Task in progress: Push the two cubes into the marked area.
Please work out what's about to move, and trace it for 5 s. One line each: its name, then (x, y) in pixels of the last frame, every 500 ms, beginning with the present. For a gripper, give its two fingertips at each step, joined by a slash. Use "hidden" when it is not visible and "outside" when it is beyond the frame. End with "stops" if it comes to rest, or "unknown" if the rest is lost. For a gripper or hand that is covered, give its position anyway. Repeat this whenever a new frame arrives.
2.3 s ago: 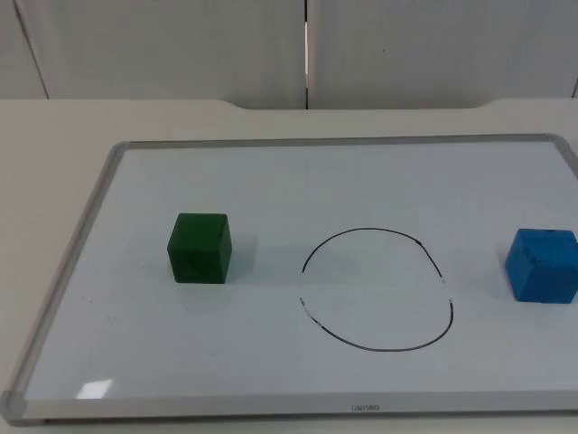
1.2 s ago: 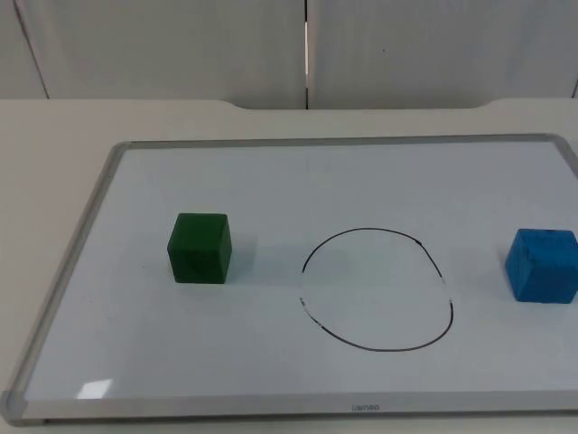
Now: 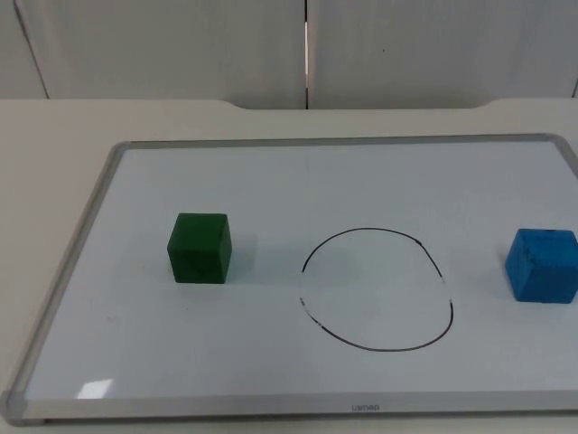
green cube: (200, 248) (200, 248) (200, 248) (200, 248) (200, 248) (200, 248) (200, 248) (202, 248) (212, 250) (216, 250) (226, 252)
robot's left gripper: outside outside/(2, 130) (32, 159)/(40, 157) (28, 128)/(29, 128) (82, 155)/(83, 155) (116, 200)/(116, 200) (137, 226)/(137, 226) (154, 255)/(154, 255) (179, 257)/(179, 257) (182, 256)/(182, 256) (196, 258)/(196, 258)

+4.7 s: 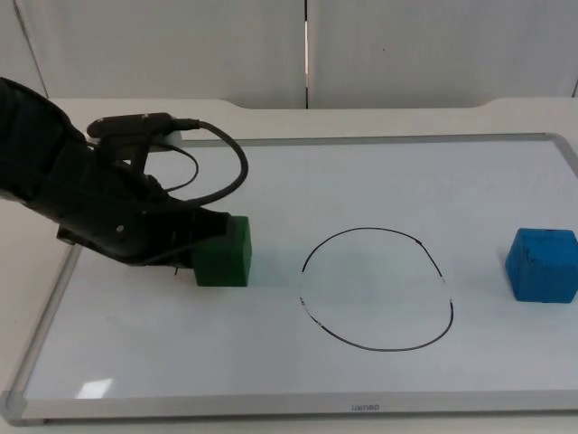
green cube: (221, 250) (229, 252) (245, 253) (257, 256) (270, 258) (291, 262) (301, 263) (318, 268) (332, 274) (344, 278) (348, 280)
robot's left gripper: (190, 258)/(190, 258) (198, 257)/(198, 257) (216, 248)/(216, 248) (227, 269)/(227, 269) (238, 269)/(238, 269) (258, 276)/(258, 276) (272, 256)/(272, 256) (290, 263)/(290, 263) (298, 267)/(298, 267) (312, 275)/(312, 275) (315, 274)/(315, 274)

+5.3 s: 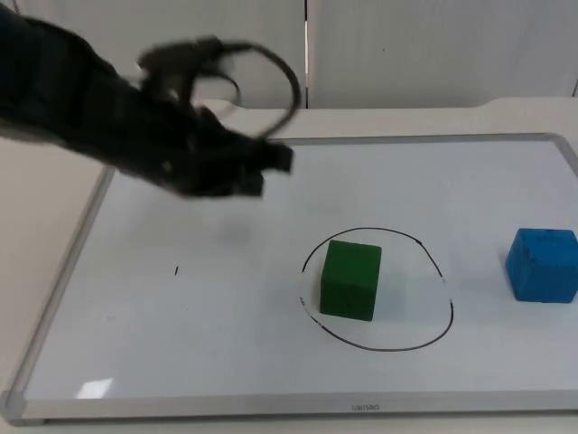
robot's left gripper: (259, 189)/(259, 189) outside outside outside outside outside outside outside outside stops

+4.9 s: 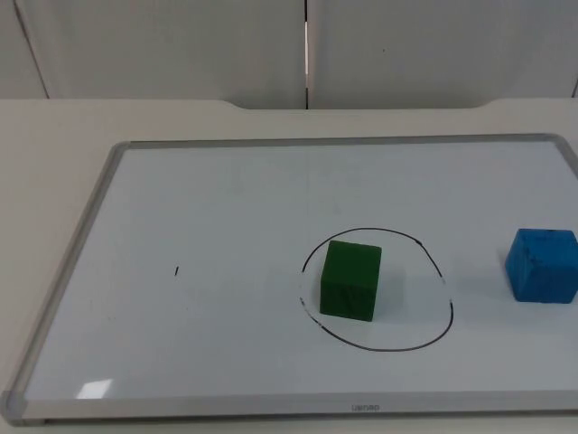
blue cube: (545, 265) (545, 265) (545, 265) (545, 265) (545, 265) (536, 266) (525, 267) (511, 269) (500, 270) (496, 270) (461, 269)
robot's right gripper: outside outside outside outside outside outside (571, 276)/(571, 276) (557, 283)/(557, 283) (547, 282)/(547, 282) (545, 282)/(545, 282) (506, 276)/(506, 276)

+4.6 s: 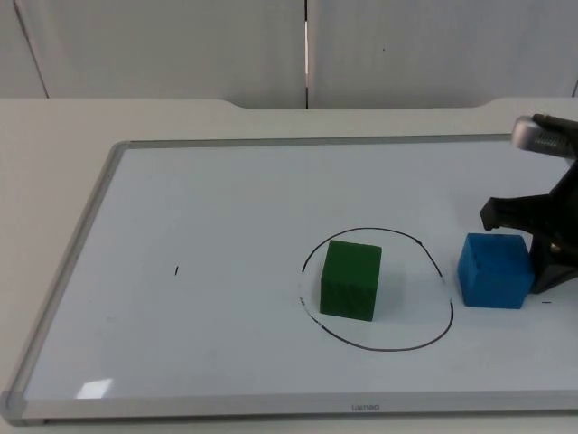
blue cube: (495, 270) (452, 269) (443, 269) (425, 273) (415, 276) stops
robot's right gripper: (543, 283)/(543, 283) (504, 272)/(504, 272) (492, 266)/(492, 266) (470, 267)/(470, 267) (464, 269)/(464, 269) (518, 143)/(519, 143) outside outside outside outside outside

